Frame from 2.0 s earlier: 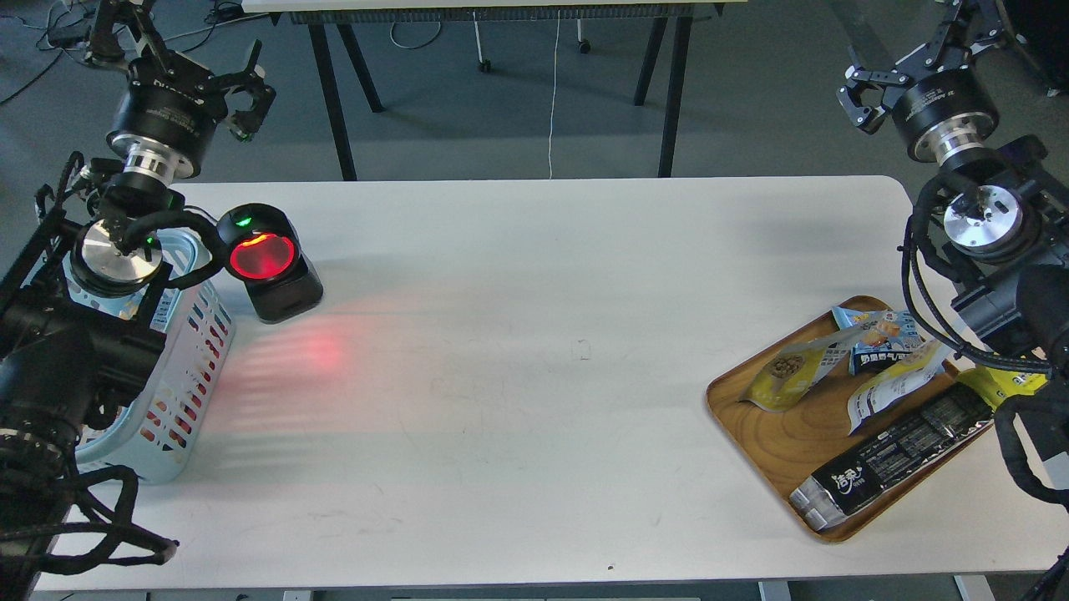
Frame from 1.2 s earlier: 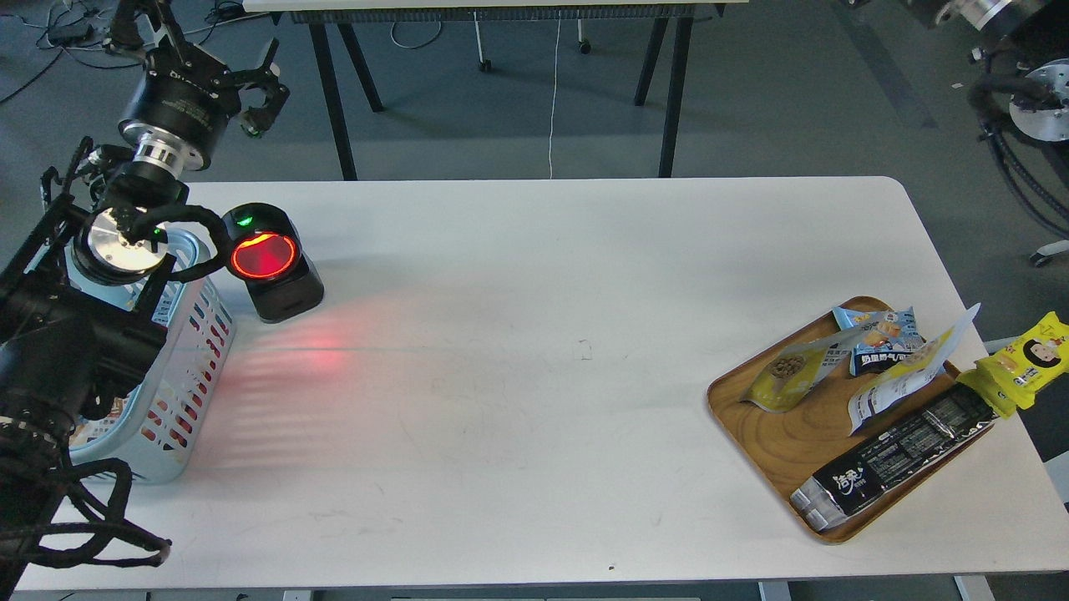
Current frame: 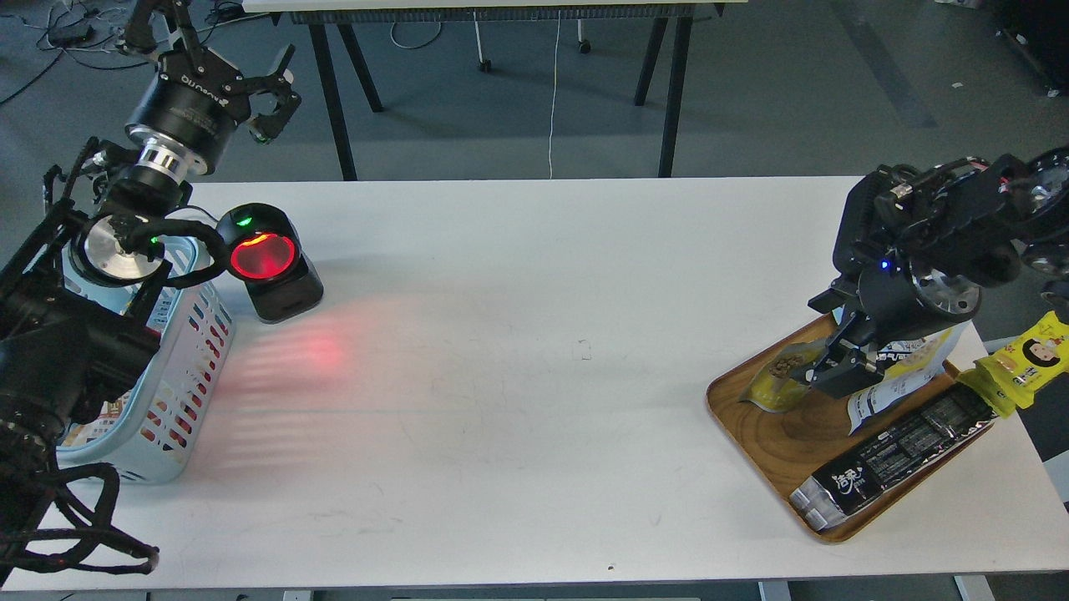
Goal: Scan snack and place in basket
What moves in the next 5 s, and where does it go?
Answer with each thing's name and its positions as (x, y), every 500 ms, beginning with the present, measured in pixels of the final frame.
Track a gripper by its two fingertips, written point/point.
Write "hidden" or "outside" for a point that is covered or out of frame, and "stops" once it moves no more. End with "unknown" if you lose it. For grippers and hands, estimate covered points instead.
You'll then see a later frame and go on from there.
yellow and white snack pouch: (800, 369) (799, 362) (768, 292) (620, 285) (535, 340) (498, 350) (519, 369) stops
robot's left gripper: outside/(297, 55) outside/(295, 23) outside/(293, 16) outside/(293, 15) outside/(292, 14) outside/(282, 10) outside/(263, 9) outside outside (580, 102)/(528, 89) (577, 339)/(542, 279)
robot's right gripper: (793, 371)/(809, 312) (819, 347)/(820, 344) (803, 290)/(803, 290) (631, 261)/(631, 261) (556, 325)/(556, 325) (521, 334)/(521, 334) (511, 356)/(512, 320) (472, 192)/(513, 136) (666, 28)/(691, 67) outside/(863, 70) (943, 10)/(879, 86)

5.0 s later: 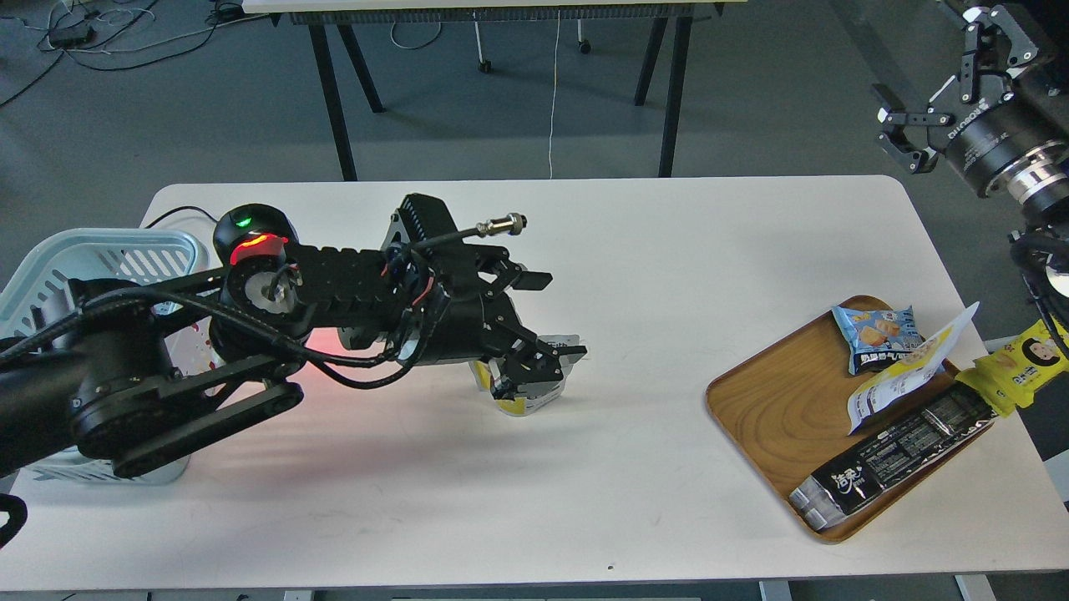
yellow and white snack pouch: (523, 371) (524, 376) (517, 364) (461, 341) (335, 300) (330, 289) (325, 278) (314, 264) (322, 270) (347, 274) (356, 268)
robot's left gripper: (575, 341)/(541, 281) (530, 365)/(516, 337) (515, 347)/(515, 347) (434, 303)/(434, 303) (320, 279)/(319, 278) (323, 251)/(323, 251) (335, 254)/(335, 253) (297, 241)/(296, 241) (304, 246)/(304, 246) (334, 252)/(334, 252) (341, 247)/(340, 246)
robot's right gripper: (943, 10)/(878, 86) (918, 12)/(857, 89) (923, 9)/(861, 86) outside/(867, 69) outside/(872, 62) outside/(873, 59) outside/(876, 58) outside/(876, 52) stops

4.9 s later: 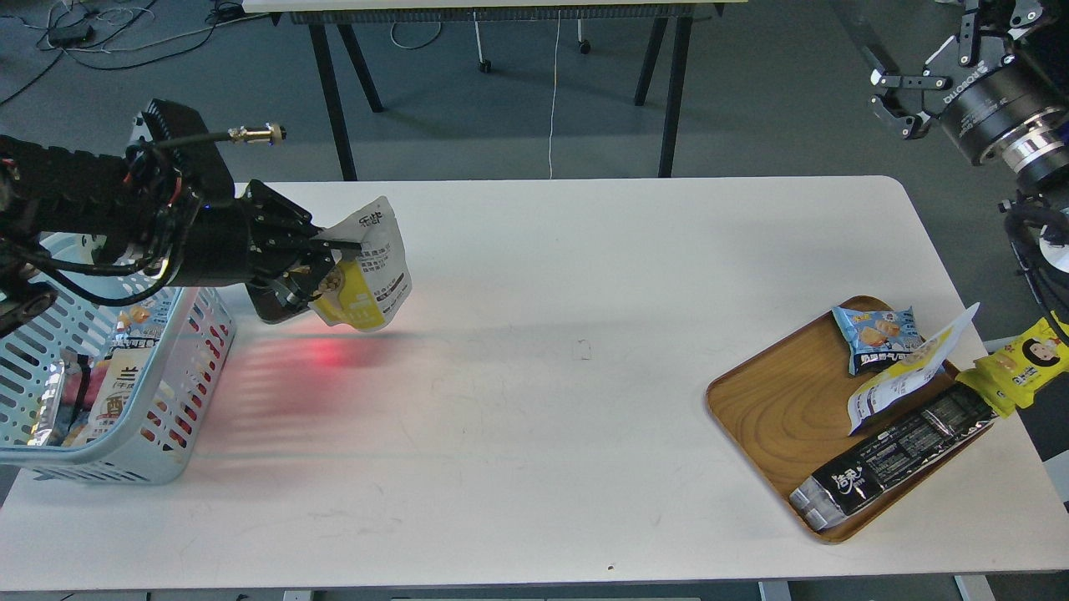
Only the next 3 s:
yellow and white snack pouch: (362, 269) (328, 265) (215, 189) (74, 162) (84, 257) (93, 353) (97, 386)
robot's left gripper: (346, 246)/(346, 246) (311, 243)/(311, 242) (270, 192)/(269, 191) (2, 148)/outside (48, 249)/outside (156, 83)/(112, 100) outside
robot's right gripper: outside/(872, 46) outside/(872, 40) outside/(877, 36) outside/(879, 22) outside/(875, 21) outside outside

